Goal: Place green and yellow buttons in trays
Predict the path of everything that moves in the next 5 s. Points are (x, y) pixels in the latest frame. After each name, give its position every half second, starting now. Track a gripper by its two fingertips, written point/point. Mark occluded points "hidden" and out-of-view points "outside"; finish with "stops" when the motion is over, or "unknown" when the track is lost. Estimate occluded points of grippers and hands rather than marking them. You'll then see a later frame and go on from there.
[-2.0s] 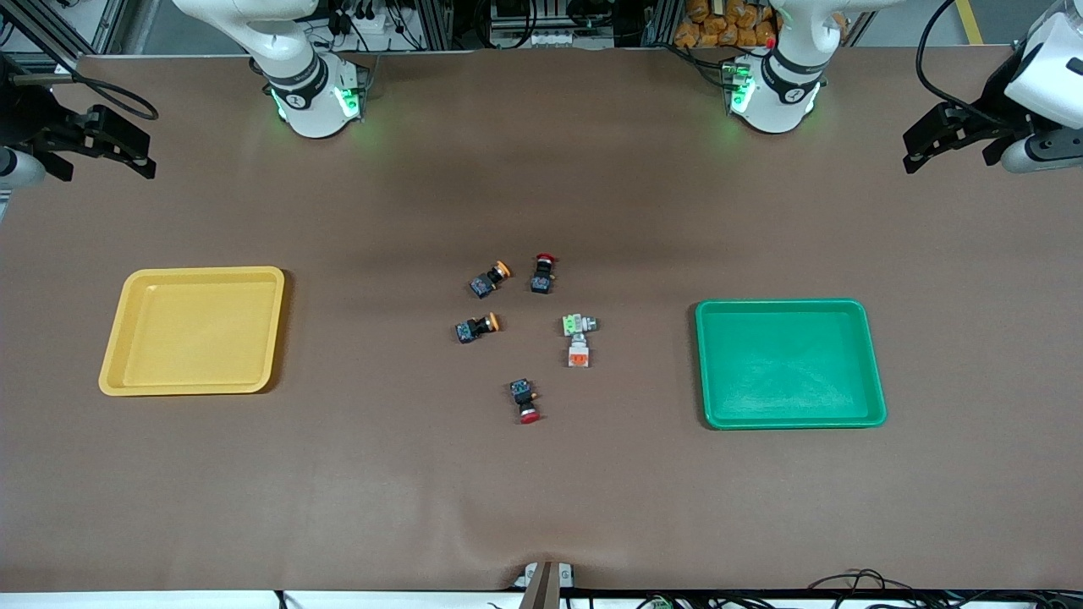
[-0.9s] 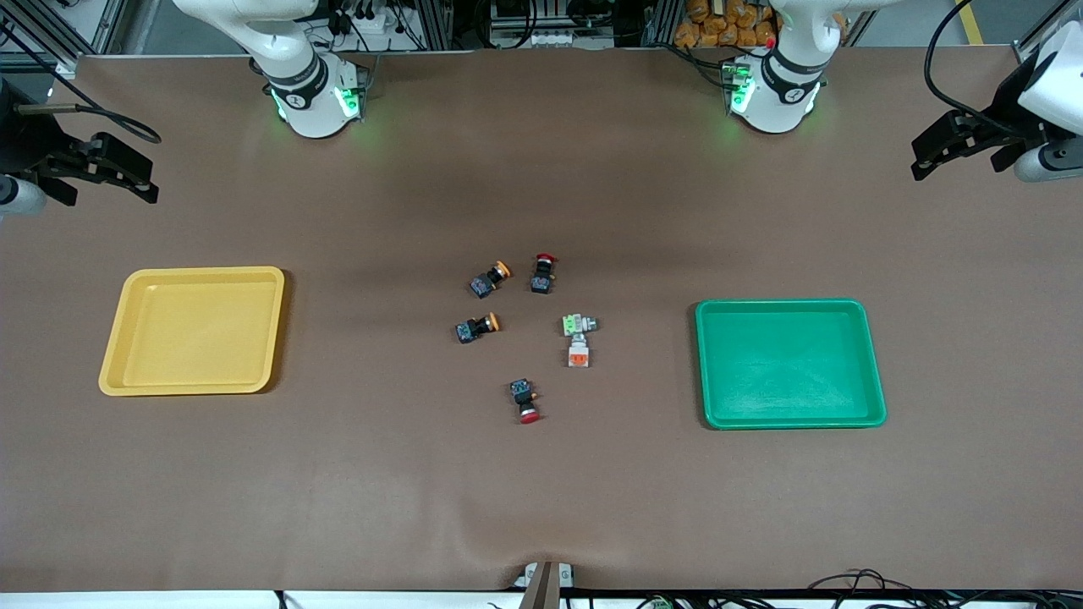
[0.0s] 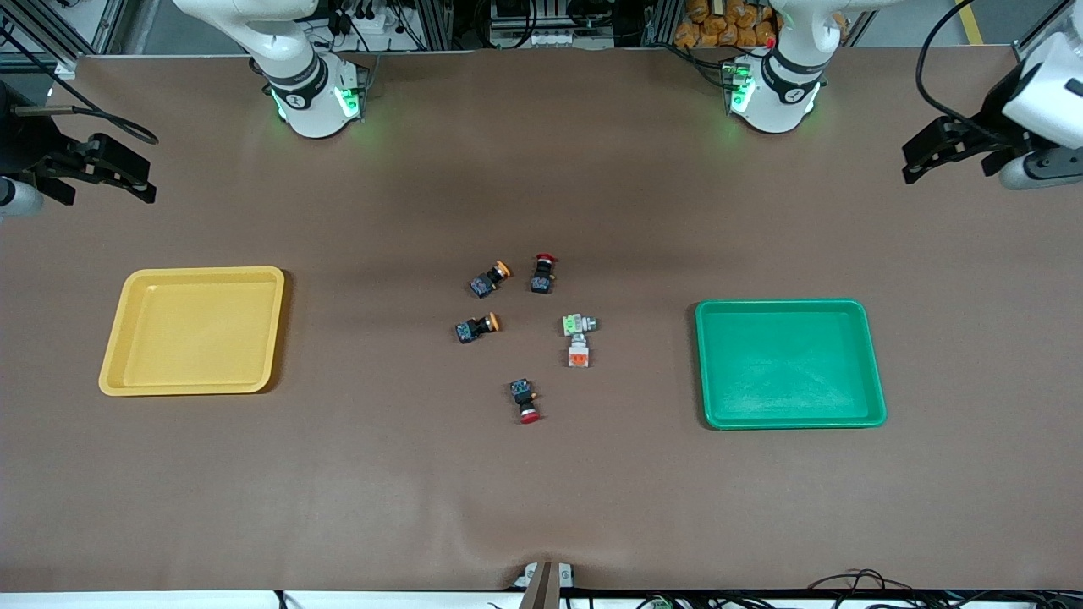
robot's left gripper: (904, 182)/(977, 173) (791, 226)/(856, 215) (683, 280)/(739, 272) (633, 306)/(687, 303) (571, 337)/(620, 336) (555, 341)/(601, 339) (556, 345)/(600, 344) (558, 347)/(596, 346) (568, 353)/(587, 353) (623, 395)/(644, 391) (676, 399)/(698, 394)
robot's right gripper: (77, 198)/(151, 195) (76, 198)/(150, 195) (76, 198)/(150, 196) (83, 207)/(155, 205) (92, 217)/(163, 215) (133, 252)/(196, 249) (119, 234)/(179, 245) (162, 254)/(217, 276) (272, 297)/(318, 326) (352, 291)/(389, 325) (393, 293)/(420, 331)

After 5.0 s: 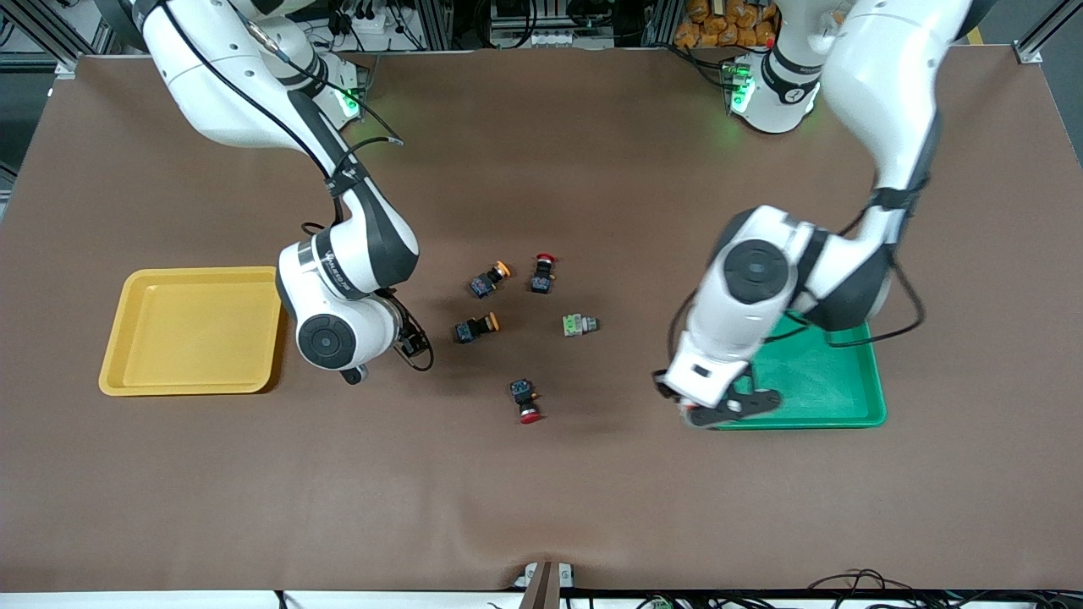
black button with yellow cap: (477, 328) (477, 328) (477, 328) (477, 328) (477, 328) (474, 324) (418, 316) (324, 314) (254, 320) (228, 324) (227, 325)
robot's left gripper: (676, 399)/(698, 394) (761, 390)/(784, 386) (799, 378)/(822, 375) (826, 371)/(848, 368) (820, 370)/(841, 367) (822, 379)/(842, 376) (816, 382)/(856, 377) (797, 378)/(845, 374) (745, 371)/(791, 364) (701, 358)/(747, 348) (652, 343)/(698, 330)
robot's right gripper: (393, 293)/(420, 331) (424, 300)/(447, 340) (444, 301)/(465, 341) (462, 309)/(481, 348) (465, 318)/(477, 341) (463, 320)/(472, 337) (405, 317)/(419, 331) (301, 322)/(320, 328) (232, 326)/(249, 329) (210, 328)/(241, 334) (258, 319)/(293, 332)

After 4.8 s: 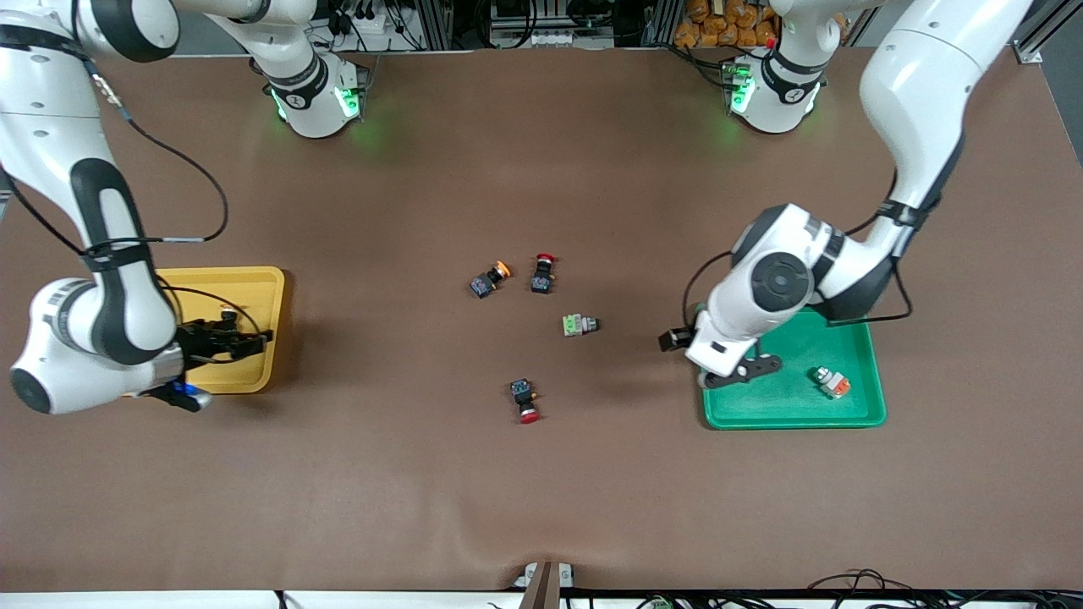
black button with yellow cap: (491, 279) (491, 279) (491, 279) (491, 279) (491, 279) (491, 279) (490, 279) (481, 277) (437, 277) (340, 287) (263, 305)
robot's left gripper: (673, 349)/(719, 337) (628, 340)/(673, 326) (576, 331)/(618, 313) (573, 329)/(617, 319) (553, 317)/(596, 310) (555, 321)/(598, 316) (557, 323)/(599, 318) (560, 325)/(601, 319) (567, 327)/(596, 324) (627, 344)/(660, 335) (721, 344)/(755, 333)
robot's right gripper: (234, 323)/(269, 334) (276, 313)/(311, 329) (319, 303)/(355, 326) (358, 296)/(394, 323) (423, 279)/(453, 312) (456, 266)/(481, 302) (471, 264)/(493, 295) (475, 275)/(486, 289) (423, 276)/(436, 288) (326, 294)/(342, 303) (242, 312)/(260, 315)

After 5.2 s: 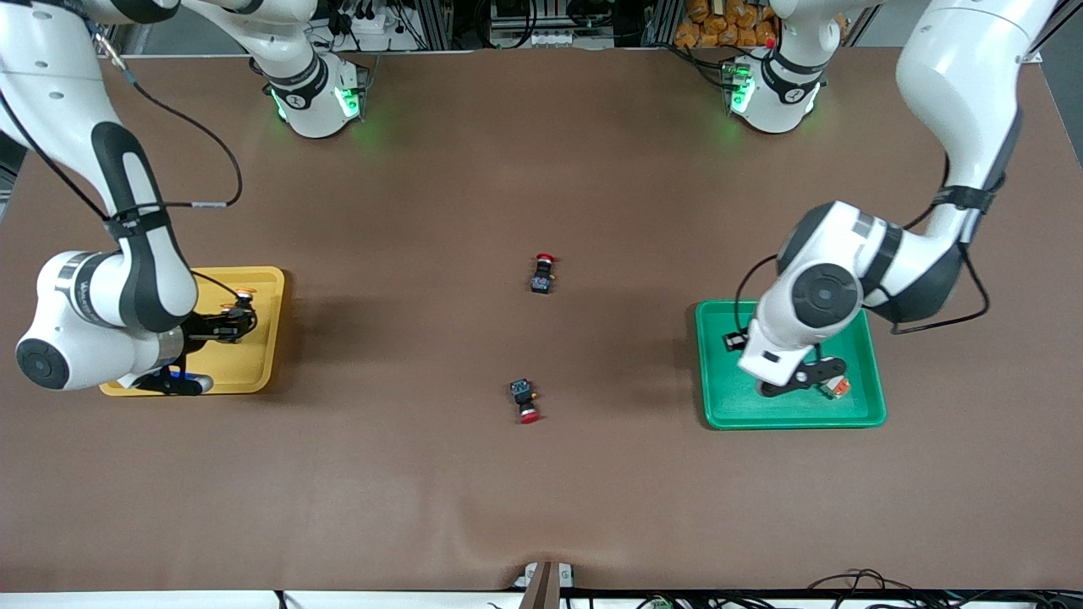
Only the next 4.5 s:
robot's left gripper: (740, 346)/(773, 335) (764, 361)/(794, 349) (759, 376)/(801, 357) (772, 371)/(821, 351) (818, 323)/(882, 310) (882, 304)/(954, 298) (920, 262)/(996, 256) (924, 210)/(995, 204) (902, 162)/(973, 161) unknown
robot's right gripper: (231, 318)/(249, 319) (229, 323)/(257, 324) (213, 342)/(255, 341) (167, 386)/(218, 382) (101, 395)/(161, 390) (34, 286)/(104, 282) (69, 187)/(143, 185) (81, 173)/(152, 173) (79, 182)/(151, 182) unknown

